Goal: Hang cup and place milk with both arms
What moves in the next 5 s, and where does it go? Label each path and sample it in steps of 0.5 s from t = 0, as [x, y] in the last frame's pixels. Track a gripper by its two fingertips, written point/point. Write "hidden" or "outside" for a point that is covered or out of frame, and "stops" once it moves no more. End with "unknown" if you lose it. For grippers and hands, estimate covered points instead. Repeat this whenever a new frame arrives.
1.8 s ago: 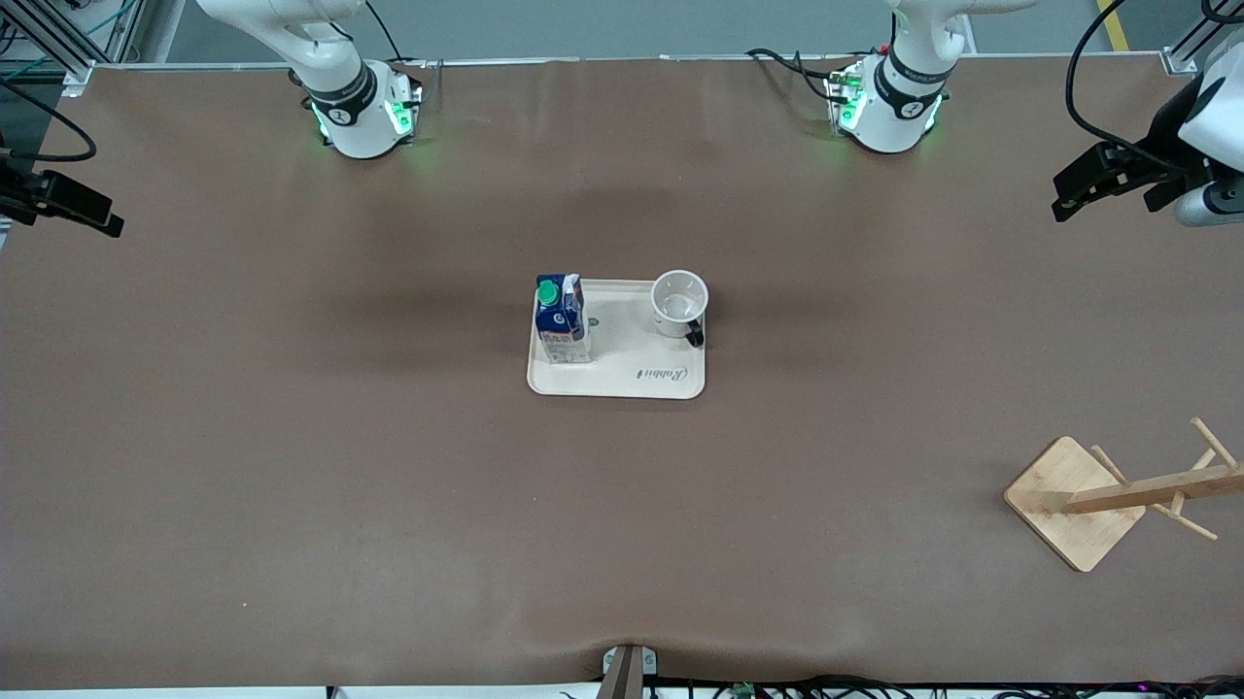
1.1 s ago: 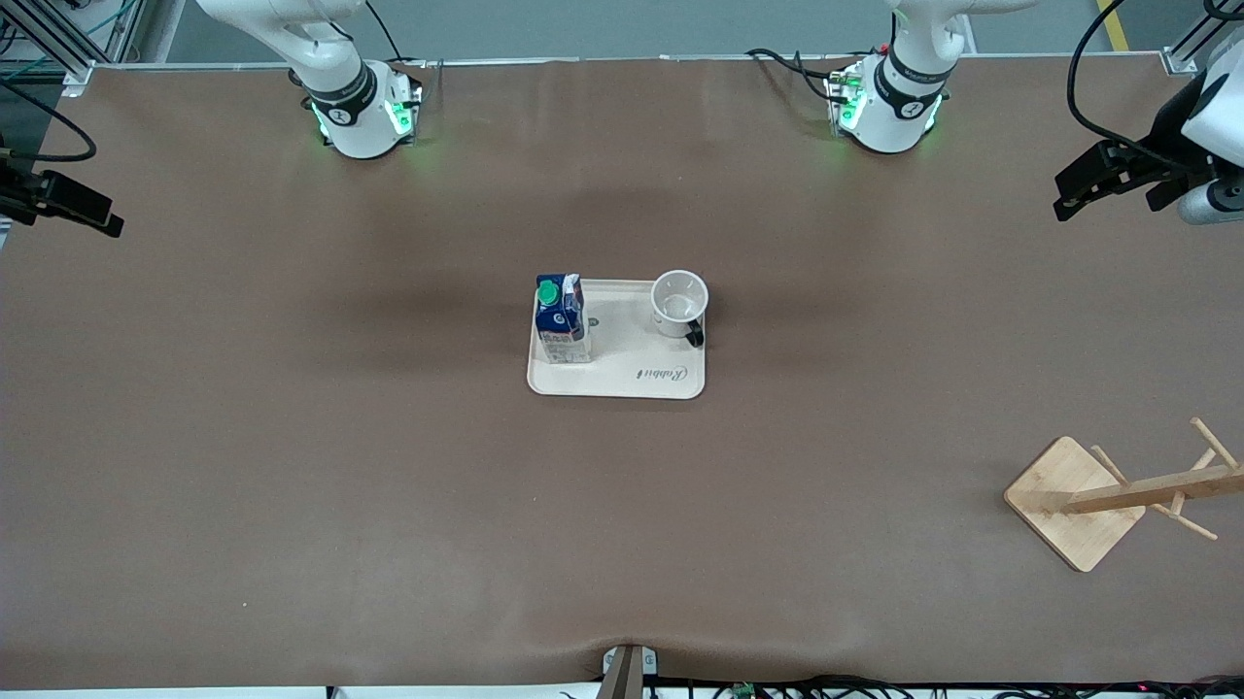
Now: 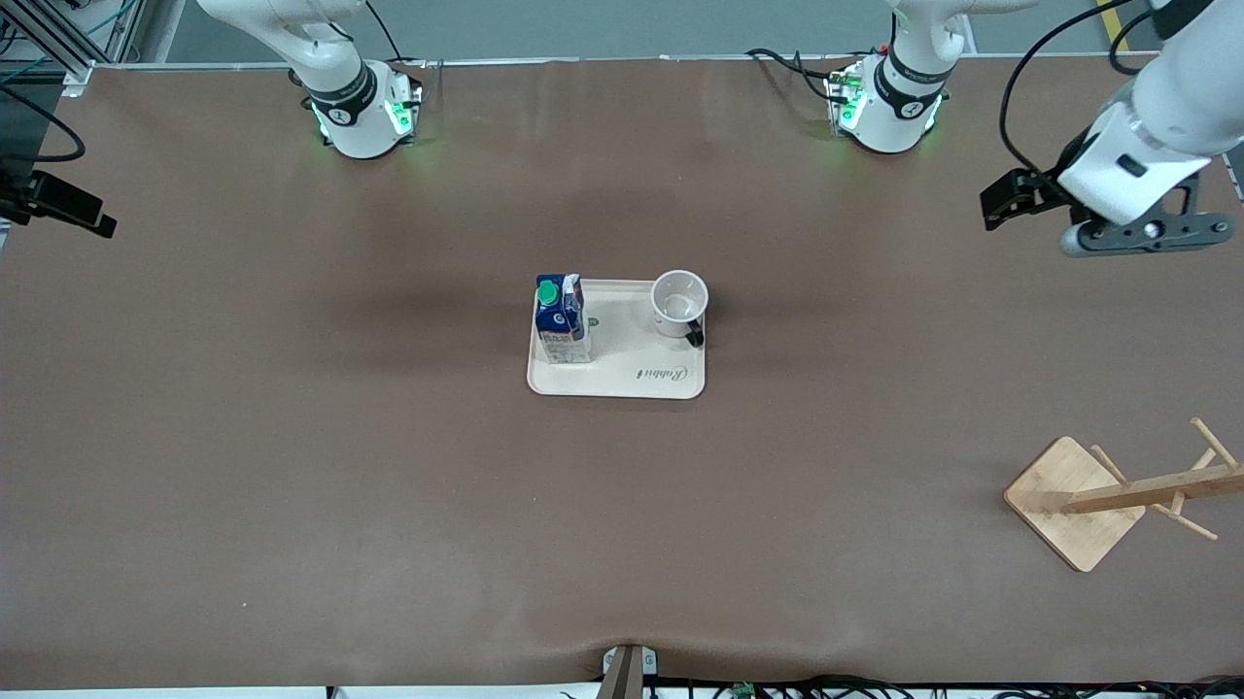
white smiley mug with black handle: [678, 305] [678, 305] [678, 305] [678, 305] [678, 305] [678, 305] [678, 306] [677, 308] [699, 323] [796, 328] [893, 333]
robot's left gripper: [987, 224]/[1064, 220] [887, 242]/[957, 235] [821, 256]/[885, 251] [762, 266]/[820, 256] [723, 273]/[776, 262] [696, 287]/[737, 276] [689, 294]/[718, 286] [695, 294]/[698, 293] [718, 311]/[721, 310] [787, 311]/[791, 309] [923, 322]/[928, 322]
robot's right gripper: [32, 218]/[110, 230] [35, 228]/[113, 240] [39, 231]/[116, 243] [55, 234]/[129, 243] [63, 248]/[134, 255] [92, 271]/[161, 278] [162, 298]/[231, 300] [239, 290]/[308, 297] [278, 287]/[347, 290] [385, 288]/[454, 280] [491, 289]/[554, 283]

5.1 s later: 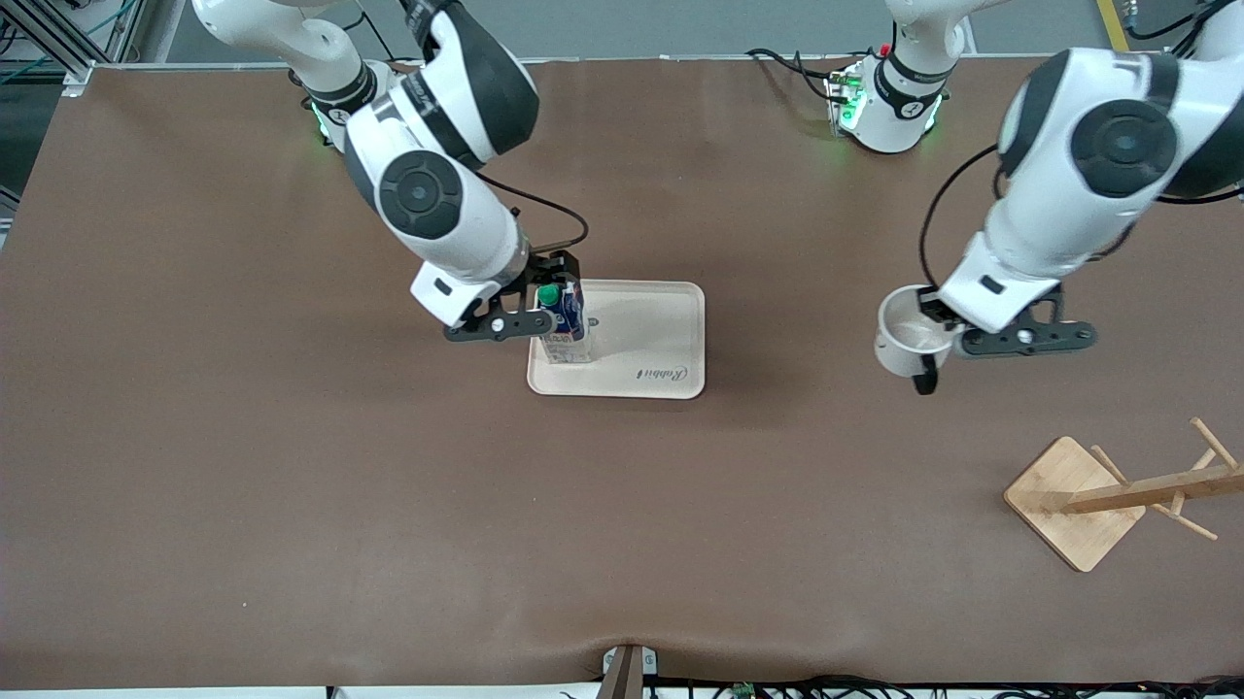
blue and white milk carton: [562, 318] [562, 318] [562, 318] [562, 318] [562, 318] [555, 316] [489, 325] [364, 352] [297, 350] [262, 334] [253, 331]
white smiley mug with black handle: [912, 334] [1018, 338] [1122, 342] [1160, 367] [1184, 376] [1200, 385] [1200, 403] [1187, 425] [1174, 439] [1163, 448] [1166, 446]
robot's left gripper: [947, 323]/[952, 323] [1080, 329]/[1085, 329] [1171, 345]/[1177, 346] [1208, 374]/[1214, 376] [1236, 383]/[1242, 385] outside outside [1232, 384]/outside [1222, 363]/outside [1179, 354]/outside [1136, 334]/[1213, 325]
robot's right gripper: [499, 288]/[562, 281] [513, 290]/[574, 283] [510, 295]/[569, 291] [521, 293]/[580, 288] [539, 306]/[591, 301] [547, 303]/[579, 299] [478, 302]/[511, 300] [322, 330]/[357, 329] [221, 333]/[254, 330] [210, 315]/[239, 312] [219, 316]/[247, 314]

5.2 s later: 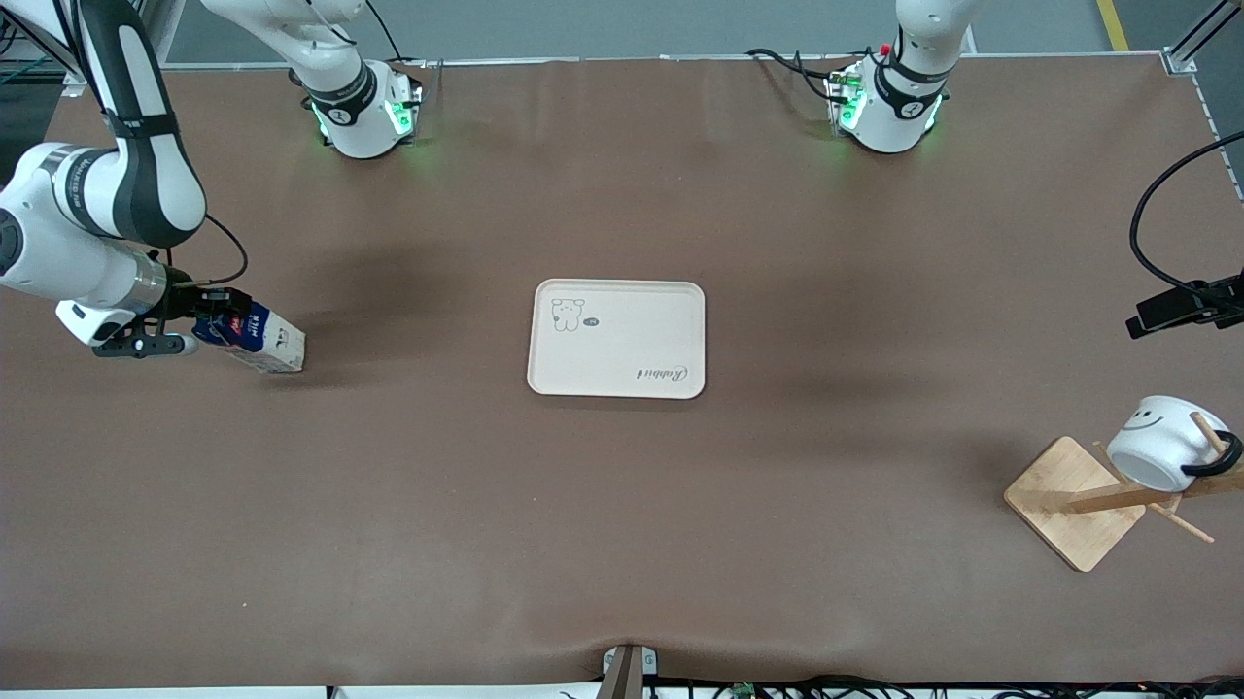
robot's left gripper: [1134, 330]/[1212, 320] [1102, 311]/[1181, 307] [1041, 298]/[1126, 296] [1012, 279]/[1097, 276] [1025, 262]/[1107, 256] [1026, 257]/[1108, 251] [1041, 257]/[1124, 253] [1038, 252]/[1123, 249] stops
robot's right gripper: [212, 314]/[243, 312] [203, 310]/[255, 307] [199, 300]/[253, 294] [105, 313]/[171, 300] outside/[74, 324] outside/[75, 293] [5, 276]/[85, 265] [38, 247]/[112, 246] [39, 229]/[115, 227] stops

